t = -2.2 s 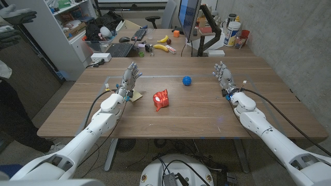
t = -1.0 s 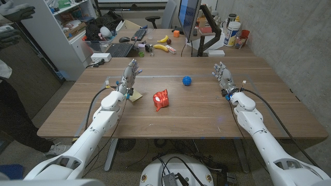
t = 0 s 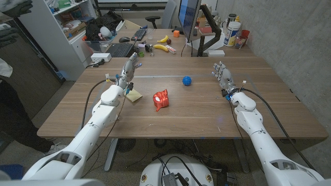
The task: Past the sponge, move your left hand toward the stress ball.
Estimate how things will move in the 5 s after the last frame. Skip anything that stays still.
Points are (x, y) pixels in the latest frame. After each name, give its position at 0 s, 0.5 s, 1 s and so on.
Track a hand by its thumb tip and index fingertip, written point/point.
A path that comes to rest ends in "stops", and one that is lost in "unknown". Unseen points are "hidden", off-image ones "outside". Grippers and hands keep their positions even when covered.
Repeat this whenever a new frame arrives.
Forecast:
left robot hand: (142, 64)/(136, 53) (143, 61)/(138, 50) (143, 59)/(140, 47) (144, 57)/(141, 45) (144, 54)/(143, 42) (146, 50)/(146, 39) (149, 48)/(148, 37) (151, 44)/(151, 35) (155, 38)/(154, 34) (159, 35)/(158, 32) (162, 34)/(161, 30)
right robot hand: (212, 73)/(220, 62) (213, 72)/(221, 62) (213, 72)/(221, 62) (213, 72)/(221, 61) (213, 71)/(221, 61) (213, 70)/(222, 60) (213, 69)/(222, 59) (213, 69)/(221, 59) (212, 68)/(222, 58) stops
person's gloved left hand: (9, 0)/(32, 2) (9, 0)/(31, 1) (8, 0)/(29, 0) (7, 0)/(28, 0) (6, 0)/(27, 0) (5, 0)/(26, 0) (4, 0)/(24, 0) (3, 0)/(23, 0) outside outside outside
person's gloved right hand: (9, 25)/(17, 29) (7, 24)/(16, 28) (6, 23)/(14, 28) (4, 22)/(12, 27) (2, 22)/(11, 26) (1, 22)/(10, 26) outside outside outside outside outside

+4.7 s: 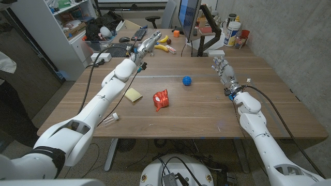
left robot hand: (160, 35)/(159, 31) (163, 34)/(162, 29) (166, 33)/(165, 28) (170, 33)/(169, 27) (175, 33)/(173, 27) (178, 33)/(177, 26) (181, 33)/(179, 26) (184, 34)/(183, 27) (187, 35)/(186, 29) (189, 37)/(190, 30) (190, 40)/(193, 32)

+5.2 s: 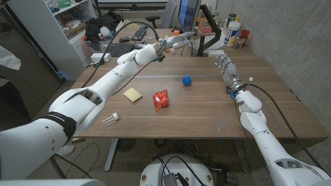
left robot hand: (191, 41)/(194, 33) (191, 44)/(196, 35) (192, 47)/(198, 38) (194, 49)/(197, 40) (195, 51)/(196, 43) (196, 54)/(196, 45) (196, 56)/(196, 48) (195, 58)/(196, 50) (193, 61)/(196, 53) stops
person's gloved left hand: outside outside outside outside (9, 3)/(22, 1) (10, 5)/(23, 4) (11, 8)/(24, 6) (13, 10)/(26, 8) (15, 12)/(27, 10) (16, 14)/(28, 11) (17, 16)/(29, 13)

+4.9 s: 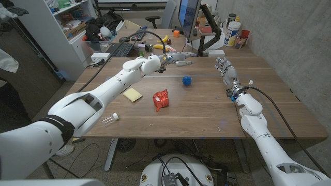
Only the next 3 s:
left robot hand: (193, 63)/(196, 55) (193, 64)/(195, 56) (192, 66)/(194, 58) (192, 67)/(194, 60) (191, 69)/(194, 62) (191, 70)/(193, 63) (190, 72)/(193, 65)
person's gloved left hand: (17, 16)/(28, 12) (18, 18)/(29, 14) (19, 20)/(31, 15) (21, 22)/(31, 17) (21, 23)/(31, 19) (21, 25)/(31, 20) (22, 26)/(31, 21)

